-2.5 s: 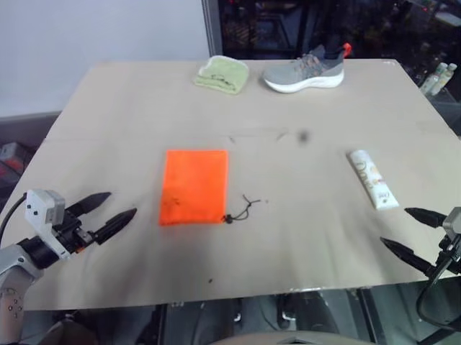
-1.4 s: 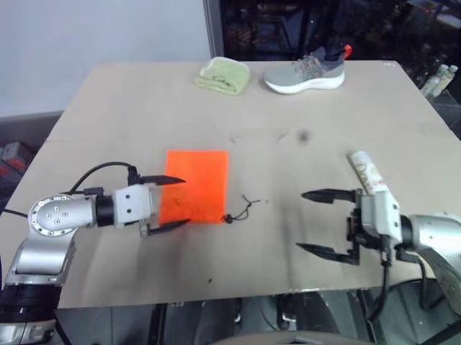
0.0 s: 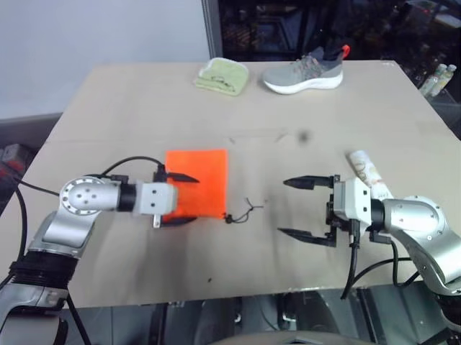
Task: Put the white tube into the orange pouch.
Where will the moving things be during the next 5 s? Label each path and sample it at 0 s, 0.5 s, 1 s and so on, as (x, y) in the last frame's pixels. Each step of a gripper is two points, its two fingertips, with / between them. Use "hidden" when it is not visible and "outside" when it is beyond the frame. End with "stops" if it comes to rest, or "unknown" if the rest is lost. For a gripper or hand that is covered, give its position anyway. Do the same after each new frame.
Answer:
orange drawstring pouch: (194, 185) (193, 185) (197, 182) (202, 165) (198, 159) (195, 159) (193, 157) (194, 159) (203, 163) (207, 166) (207, 167)
white tube: (373, 180) (373, 180) (373, 180) (373, 180) (357, 178) (290, 167) (243, 172) (238, 178) (246, 201) (243, 201) (241, 199)
left gripper: (200, 182)/(197, 218) (200, 179)/(199, 208) (216, 187)/(216, 190) (222, 147)/(222, 150) (224, 135)/(223, 138) (220, 136)/(219, 139) (224, 139)/(223, 142) (228, 149)/(227, 152) (226, 152)/(225, 155) (230, 161)/(229, 163) (230, 161)/(229, 163)
right gripper: (282, 183)/(277, 229) (283, 181)/(277, 227) (301, 178)/(289, 215) (368, 169)/(343, 177) (364, 175)/(347, 182) (303, 165)/(290, 179) (252, 167)/(245, 182) (243, 170)/(238, 187) (244, 165)/(239, 178) (261, 185)/(249, 213) (255, 198)/(249, 210)

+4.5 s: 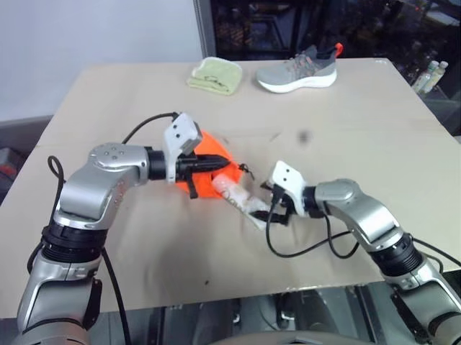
orange drawstring pouch: (207, 166) (207, 167) (211, 158) (212, 161) (219, 162) (223, 161) (225, 162) (224, 168) (222, 174) stops
white tube: (243, 201) (241, 199) (230, 170) (228, 168) (227, 164) (227, 163) (228, 164) (226, 170) (224, 176) stops
left gripper: (230, 161)/(229, 163) (230, 161)/(229, 163) (233, 162)/(232, 165) (240, 177)/(239, 180) (242, 167)/(241, 170) (238, 141)/(238, 143) (239, 133)/(238, 136) (237, 145)/(237, 148) (235, 154)/(234, 157) stops
right gripper: (261, 185)/(249, 213) (255, 198)/(249, 210) (251, 176)/(244, 183) (248, 171)/(244, 181) (253, 165)/(250, 179) (262, 164)/(255, 185) (258, 170)/(248, 188) (257, 172)/(248, 185) (248, 177)/(243, 192) (246, 176)/(240, 192) (244, 175)/(240, 190)

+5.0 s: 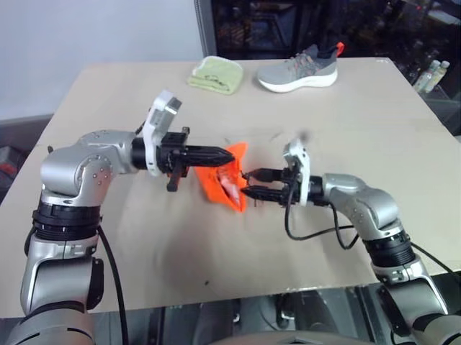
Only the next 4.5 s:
orange drawstring pouch: (222, 177) (222, 176) (223, 176) (225, 177) (233, 172) (235, 172) (236, 173) (241, 155) (278, 159) (251, 96)
white tube: (223, 179) (224, 179) (225, 178) (226, 180) (236, 177) (237, 178) (238, 179) (243, 161) hidden hidden
left gripper: (235, 157)/(234, 160) (236, 156)/(235, 159) (236, 155)/(236, 158) (239, 158)/(238, 161) (252, 154)/(254, 168) (272, 146)/(271, 161) (292, 138)/(288, 153) (290, 73)/(294, 82) (267, 124)/(270, 130) (269, 90)/(271, 96)
right gripper: (244, 175)/(240, 190) (248, 180)/(243, 196) (251, 184)/(247, 201) (251, 175)/(250, 179) (277, 140)/(276, 144) (281, 140)/(280, 144) (285, 140)/(284, 144) (283, 42)/(282, 47) (279, 0)/(279, 3) (357, 14)/(355, 18)

